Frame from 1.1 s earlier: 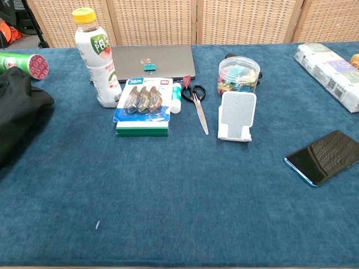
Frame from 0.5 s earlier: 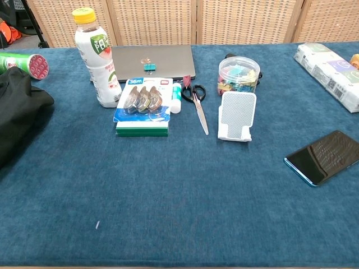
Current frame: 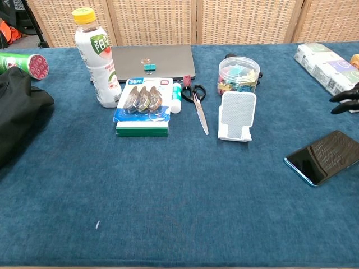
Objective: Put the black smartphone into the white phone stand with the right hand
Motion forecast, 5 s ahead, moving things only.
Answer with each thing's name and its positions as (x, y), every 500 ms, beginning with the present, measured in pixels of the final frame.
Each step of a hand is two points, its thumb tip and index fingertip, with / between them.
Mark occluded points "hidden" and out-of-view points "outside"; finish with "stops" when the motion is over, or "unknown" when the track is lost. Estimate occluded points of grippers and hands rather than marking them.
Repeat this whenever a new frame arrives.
black smartphone: (326, 157) (326, 157) (326, 157) (329, 154) (341, 138) (317, 84) (269, 43) (246, 49) (254, 58) (251, 66) (245, 73)
silver and black robot hand: (358, 151)/(332, 112) (358, 172)/(305, 134) (358, 180)/(290, 144) (353, 175)/(299, 146) (355, 159)/(310, 131) (329, 106)/(287, 79) (285, 65)/(244, 31) (264, 68)/(225, 26) (270, 74)/(229, 39) (267, 81)/(217, 46) (263, 88)/(211, 53)

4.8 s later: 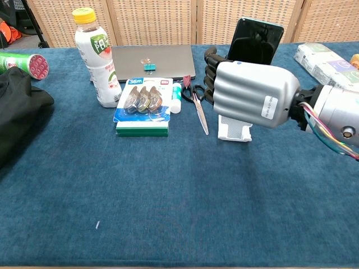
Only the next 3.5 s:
black smartphone: (247, 69) (242, 78) (238, 88) (243, 94) (248, 96) stops
silver and black robot hand: (264, 84)/(213, 48) (260, 93)/(207, 60) (257, 102)/(204, 72) (263, 109)/(210, 80) (270, 111)/(215, 83) (278, 107)/(207, 78) (289, 85)/(207, 44) (324, 54)/(247, 0)

